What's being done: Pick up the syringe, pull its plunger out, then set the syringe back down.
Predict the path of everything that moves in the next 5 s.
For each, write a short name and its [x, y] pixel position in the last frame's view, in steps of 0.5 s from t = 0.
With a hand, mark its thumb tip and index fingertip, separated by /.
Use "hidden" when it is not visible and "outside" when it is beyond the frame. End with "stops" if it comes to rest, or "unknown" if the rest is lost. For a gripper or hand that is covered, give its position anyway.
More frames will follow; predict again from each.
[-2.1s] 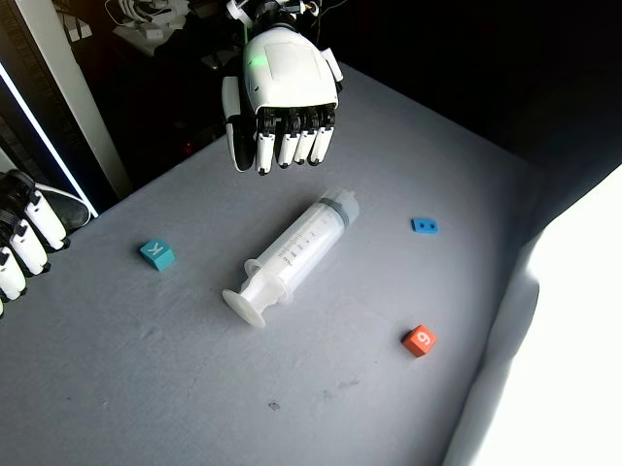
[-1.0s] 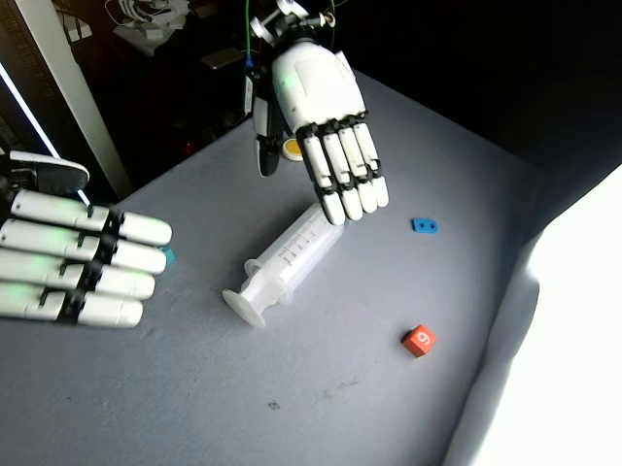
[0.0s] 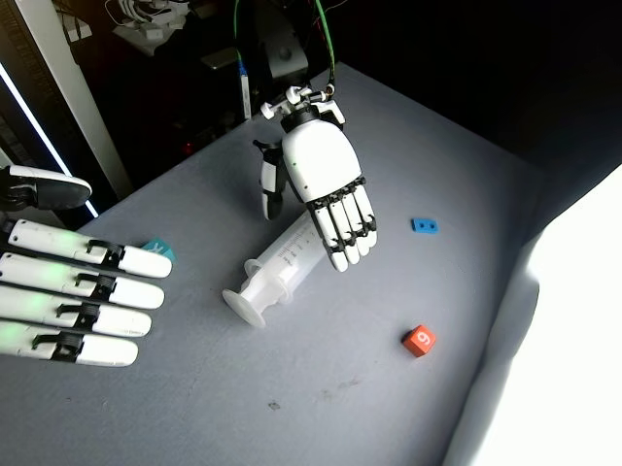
large translucent plastic syringe: [293, 255] [293, 255] [292, 254] [288, 253] [282, 248] [275, 233] [267, 218] [268, 212] [268, 213] [262, 217] [243, 224]
left robot hand: [89, 192]/[170, 267] [87, 188]/[171, 262] [86, 179]/[172, 249] [87, 172]/[174, 238] [93, 168]/[180, 240] [119, 167]/[211, 245] [158, 230]/[267, 264] [210, 233]/[317, 268] [220, 243]/[299, 272] [210, 250]/[263, 278] [179, 262]/[234, 295]
right robot hand: [271, 218]/[342, 270] [276, 232]/[343, 282] [281, 235]/[336, 283] [277, 236]/[323, 263] [270, 231]/[315, 259] [265, 214]/[311, 247] [261, 194]/[309, 234] [264, 186]/[315, 228] [264, 186]/[314, 228] [259, 185]/[309, 227] [248, 182]/[296, 231]

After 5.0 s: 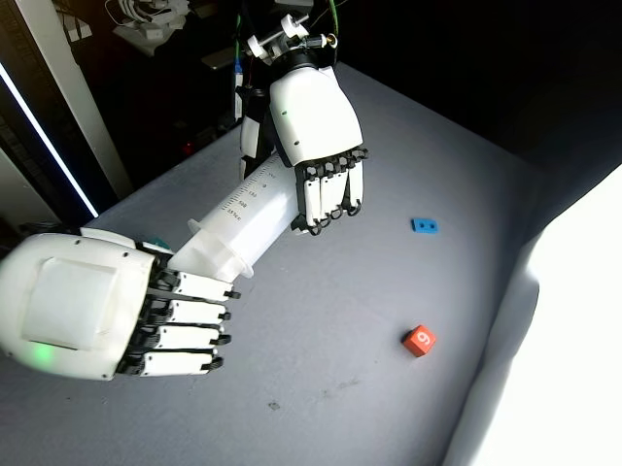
large translucent plastic syringe: [243, 224] [212, 238] [191, 248] [187, 250] [190, 249] [191, 249] [200, 249] [241, 250] [244, 254] [254, 249] [260, 247]
left robot hand: [179, 262]/[234, 295] [133, 275]/[185, 315] [95, 284]/[144, 330] [84, 287]/[131, 337] [84, 287]/[131, 337] [84, 285]/[131, 336] [88, 268]/[143, 341] [102, 202]/[184, 363] [78, 215]/[158, 373] [50, 207]/[139, 338] [55, 211]/[141, 341]
right robot hand: [248, 182]/[296, 231] [237, 178]/[286, 233] [236, 176]/[282, 233] [240, 176]/[287, 230] [245, 175]/[291, 227] [246, 175]/[293, 225] [251, 175]/[298, 223] [272, 177]/[321, 217] [278, 181]/[326, 221] [275, 189]/[318, 225] [272, 200]/[315, 227]

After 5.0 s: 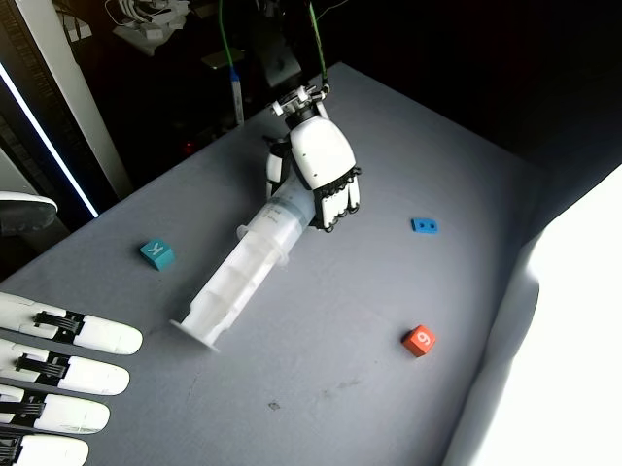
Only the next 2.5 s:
large translucent plastic syringe: [260, 247] [253, 254] [258, 267] stops
left robot hand: [55, 211]/[141, 341] [56, 211]/[143, 339] [59, 217]/[145, 338] [59, 233]/[137, 334] [57, 255]/[92, 332] [54, 278]/[47, 329]
right robot hand: [272, 200]/[315, 227] [265, 208]/[312, 235] [259, 218]/[328, 252] [251, 214]/[329, 247] [250, 195]/[306, 214] [249, 175]/[283, 181]

